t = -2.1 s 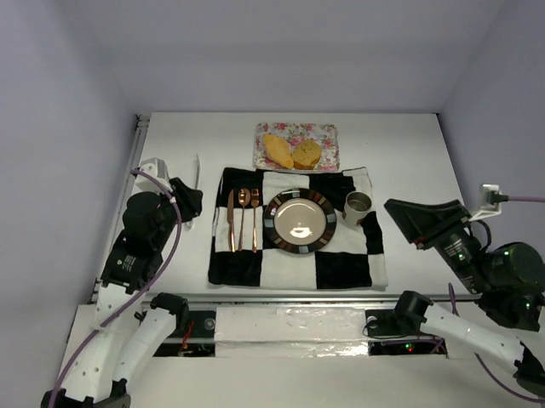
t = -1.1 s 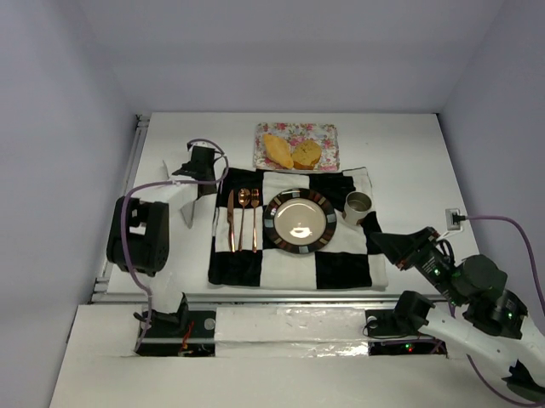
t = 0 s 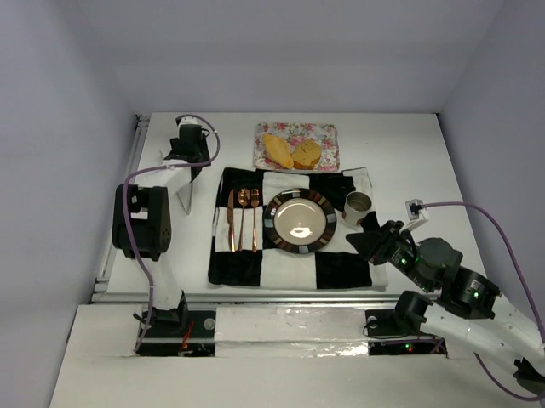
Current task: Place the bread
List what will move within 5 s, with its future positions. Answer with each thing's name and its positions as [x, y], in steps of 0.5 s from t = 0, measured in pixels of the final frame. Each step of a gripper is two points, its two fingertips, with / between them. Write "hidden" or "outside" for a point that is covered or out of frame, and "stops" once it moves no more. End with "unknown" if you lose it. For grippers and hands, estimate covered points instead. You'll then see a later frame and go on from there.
metal tongs: [181, 175] [181, 175] [185, 170] [201, 154] [234, 189] [247, 201] [252, 206] [253, 207] [251, 207] [256, 202] [277, 185]
robot's left gripper: [187, 162]/[199, 160] [195, 165]/[196, 165] [194, 168]/[194, 168] [212, 127]/[212, 127] [236, 173]/[236, 173] [245, 184]/[245, 184] [255, 191]/[255, 191] [252, 192]/[252, 192] [249, 195]/[246, 201] [251, 196]/[254, 204] [235, 192]/[248, 199]
robot's right gripper: [346, 232]/[350, 232] [334, 237]/[339, 237] [325, 235]/[337, 235] [286, 230]/[293, 228] [245, 222]/[256, 219] [245, 233]/[248, 227] [233, 240]/[238, 234] [234, 232]/[238, 230] [239, 229]/[245, 228] [246, 222]/[252, 222] [268, 203]/[277, 205]

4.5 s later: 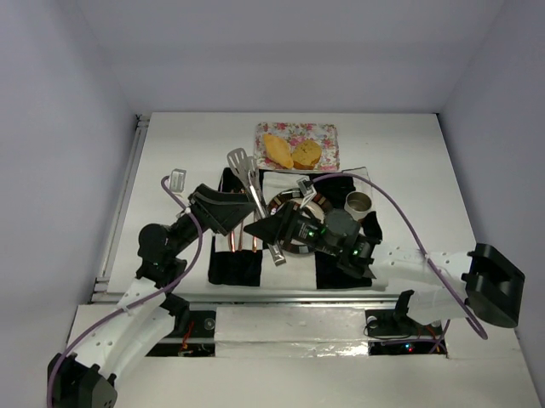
metal tongs: [255, 203] [275, 186] [291, 170] [292, 159] [293, 163] [300, 175] [312, 196] [315, 239] [311, 222] [318, 178] [323, 170]
long bread slice: [278, 150] [278, 150] [278, 150] [278, 150] [277, 151] [277, 156] [285, 169] [290, 214] stops
robot's left gripper: [251, 195]/[254, 204] [237, 192]/[250, 200] [211, 209]/[233, 216] [206, 212]/[228, 220] [206, 212]/[228, 220] [206, 212]/[228, 220] [206, 212]/[228, 220] [206, 212]/[228, 220] [206, 212]/[228, 220] [205, 212]/[227, 221] [203, 213]/[224, 223]
robot's right gripper: [245, 223]/[252, 223] [266, 205]/[274, 206] [282, 192]/[297, 193] [292, 175]/[307, 176] [289, 181]/[303, 181] [294, 187]/[300, 187] [304, 219]/[310, 218] [306, 261]/[311, 262] [299, 246]/[310, 248] [305, 193]/[316, 198] [314, 181]/[324, 187]

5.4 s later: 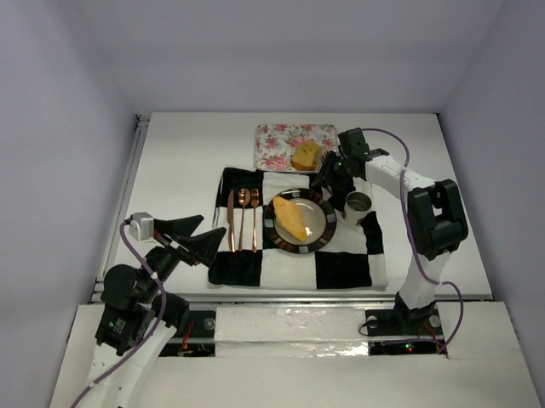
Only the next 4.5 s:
metal tongs: [324, 171] [329, 168] [328, 221] [343, 246] [350, 227] [361, 172] [392, 154] [397, 169] stops
round speckled bread slice: [307, 155] [307, 145] [294, 191] [309, 219] [314, 221] stops
robot's right gripper: [313, 184]/[320, 188] [319, 181]/[322, 183] [318, 242]/[321, 243] [332, 265]/[336, 267] [333, 249]/[343, 252] [345, 187]/[353, 191] [380, 159]/[388, 163] [388, 179]/[407, 184] [390, 157]/[413, 168] [384, 181]/[384, 181]

